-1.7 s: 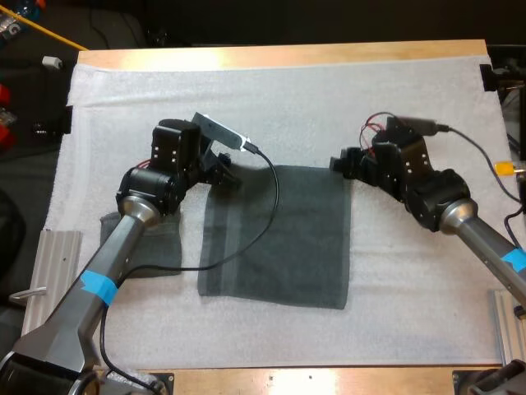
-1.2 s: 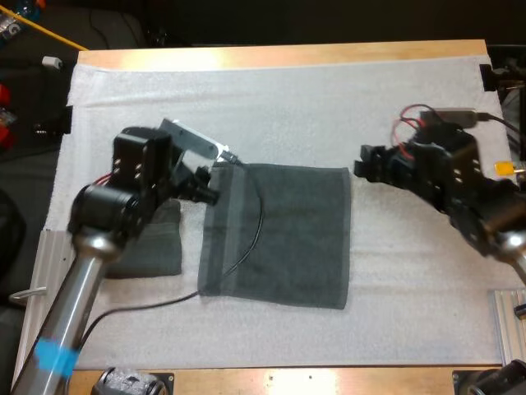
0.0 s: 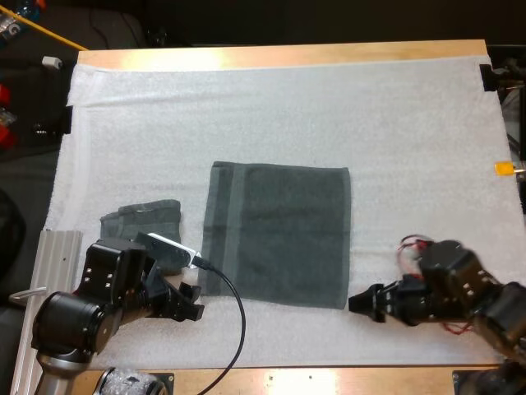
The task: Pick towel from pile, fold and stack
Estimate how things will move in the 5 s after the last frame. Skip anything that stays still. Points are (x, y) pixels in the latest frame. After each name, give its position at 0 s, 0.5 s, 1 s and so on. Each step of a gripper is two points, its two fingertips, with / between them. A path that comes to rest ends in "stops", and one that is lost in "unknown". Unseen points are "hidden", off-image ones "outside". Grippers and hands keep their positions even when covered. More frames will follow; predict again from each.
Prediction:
dark grey towel: (278, 235) (278, 235) (278, 235) (278, 235) (278, 235) (281, 236) (287, 239) (287, 239) (287, 239) (289, 244) (291, 249)
robot's left gripper: (176, 302)/(179, 261) (176, 302)/(179, 261) (176, 302)/(179, 261) (176, 302)/(179, 261) (176, 302)/(179, 261) (190, 292)/(193, 251) (210, 323)/(220, 287) (223, 320)/(239, 294) (233, 304)/(236, 299) (231, 308)/(232, 308) (246, 325)/(247, 324)
robot's right gripper: (373, 321)/(363, 282) (358, 312)/(352, 275) (357, 316)/(351, 281) (346, 314)/(342, 280) (338, 303)/(337, 294) (354, 296)/(354, 296) (371, 300)/(371, 300) (371, 300)/(371, 300) (372, 300)/(372, 300) (373, 294)/(373, 294) (368, 305)/(368, 305)

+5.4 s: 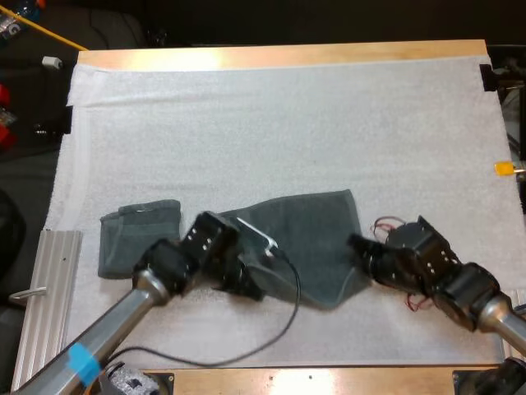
dark grey towel: (293, 248) (294, 242) (294, 242) (294, 242) (293, 243) (293, 238) (292, 233) (293, 229) (294, 226) (296, 230) (296, 230)
robot's left gripper: (243, 270)/(243, 270) (229, 255)/(229, 254) (231, 250)/(231, 250) (231, 252)/(231, 252) (229, 258)/(229, 257) (228, 259)/(228, 258) (228, 244)/(228, 243) (217, 213)/(217, 212) (216, 224)/(218, 199) (209, 235)/(213, 203) (208, 246)/(204, 210)
robot's right gripper: (356, 254)/(356, 254) (354, 229)/(354, 229) (357, 247)/(357, 240) (364, 271)/(362, 249) (352, 270)/(350, 260) (348, 256)/(348, 256) (356, 220)/(356, 220) (365, 196)/(366, 196) (364, 191)/(364, 190) (362, 202)/(366, 166) (398, 218)/(388, 180)

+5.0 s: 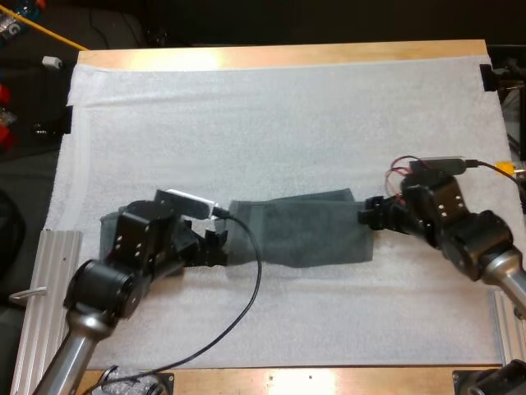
dark grey towel: (296, 230) (296, 230) (296, 230) (295, 230) (297, 230) (357, 225) (363, 226) (352, 230) stops
robot's left gripper: (208, 246)/(204, 210) (202, 275)/(197, 238) (198, 290)/(193, 252) (199, 290)/(193, 252) (199, 290)/(193, 252) (199, 290)/(193, 252) (202, 292)/(197, 253) (206, 294)/(202, 256) stops
robot's right gripper: (398, 218)/(388, 180) (413, 223)/(412, 183) (389, 239)/(385, 202) (342, 235)/(340, 205) (343, 223)/(343, 222) (421, 207)/(420, 206) (366, 219)/(366, 218) (344, 244)/(329, 208) (329, 249)/(315, 214) (308, 274)/(291, 242) (316, 241)/(299, 204)

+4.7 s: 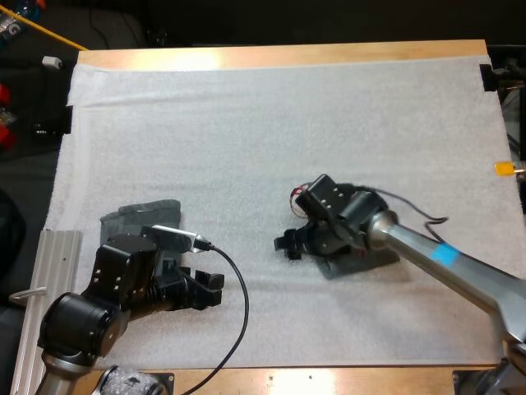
dark grey towel: (350, 234) (350, 234) (350, 234) (350, 234) (350, 234) (352, 234) (354, 233) (325, 229) (240, 223) (173, 224) (156, 231)
robot's left gripper: (206, 294)/(202, 256) (208, 288)/(203, 249) (238, 275)/(226, 230) (303, 263)/(292, 222) (326, 257)/(315, 222) (332, 259)/(322, 227) (352, 257)/(346, 234) (343, 240)/(343, 238) (230, 225)/(231, 222) (165, 222)/(165, 219) (132, 244)/(132, 242)
robot's right gripper: (312, 262)/(296, 228) (335, 232)/(319, 193) (409, 245)/(394, 208) (435, 256)/(425, 220) (442, 269)/(427, 234) stops

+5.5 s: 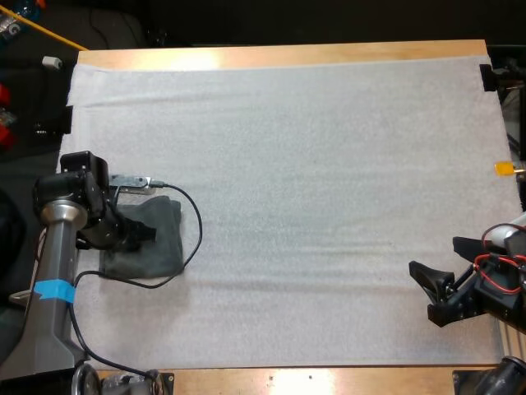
robot's left gripper: (119, 257)/(117, 225) (122, 261)/(117, 229) (141, 279)/(136, 250) (135, 242)/(128, 212) (143, 230)/(135, 201) (143, 216)/(135, 187) (126, 199)/(114, 164) (149, 214)/(141, 176) (142, 222)/(135, 182) (113, 250)/(102, 214) (108, 327)/(94, 302)
robot's right gripper: (442, 271)/(428, 235) (424, 279)/(412, 241) (402, 275)/(389, 237) (396, 269)/(384, 230) (394, 265)/(383, 226) (394, 265)/(383, 226) (391, 255)/(377, 217) (413, 197)/(403, 157) outside outside outside

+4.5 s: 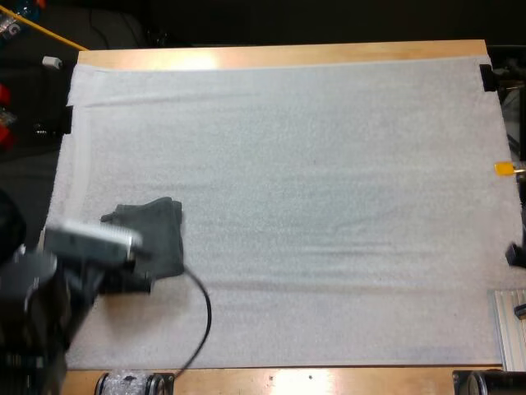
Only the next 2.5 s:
robot's left gripper: (113, 250)/(102, 214) (108, 327)/(94, 302) (115, 356)/(104, 327) (117, 325)/(104, 299) (132, 303)/(122, 277) (133, 303)/(123, 276)
robot's right gripper: outside outside outside outside (513, 287)/(519, 258) (512, 288)/(518, 258)

